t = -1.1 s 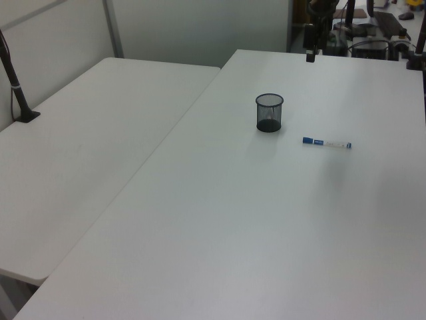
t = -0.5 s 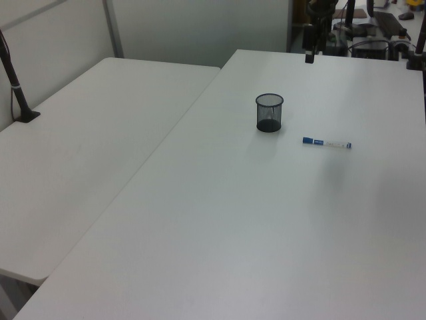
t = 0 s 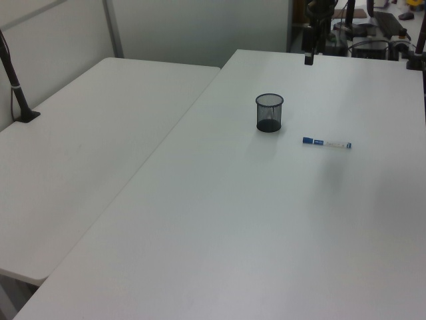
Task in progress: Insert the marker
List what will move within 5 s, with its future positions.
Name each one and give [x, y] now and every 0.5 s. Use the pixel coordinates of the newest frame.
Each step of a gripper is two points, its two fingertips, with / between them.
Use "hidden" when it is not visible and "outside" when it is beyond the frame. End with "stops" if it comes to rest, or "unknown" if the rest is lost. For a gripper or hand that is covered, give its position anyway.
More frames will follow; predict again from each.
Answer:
blue and white marker: [327, 143] [327, 143] [327, 143] [327, 143] [327, 143] [327, 143] [326, 141] [317, 120] [294, 80] [274, 63] [267, 74]
gripper: [320, 54]/[309, 65] [319, 86]/[312, 99] [315, 118]/[312, 131] [312, 126]/[309, 140] [309, 136]/[307, 144] [309, 139]/[308, 143] [309, 140]/[308, 143] [301, 120]/[300, 123] [279, 64]/[278, 66] [260, 43]/[258, 45] [259, 66]/[257, 69]

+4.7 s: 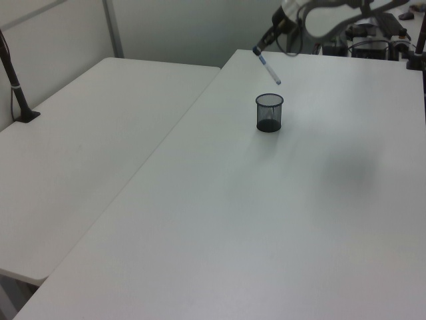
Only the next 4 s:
blue and white marker: [268, 66] [267, 82] [265, 78] [258, 71] [253, 97] [259, 111] stops
gripper: [258, 52]/[256, 54] [258, 71]/[256, 73] [257, 67]/[255, 69] [249, 57]/[246, 59] [242, 83]/[240, 85] [253, 91]/[246, 98] [269, 80]/[256, 90] [310, 58]/[300, 67] [320, 52]/[310, 63]

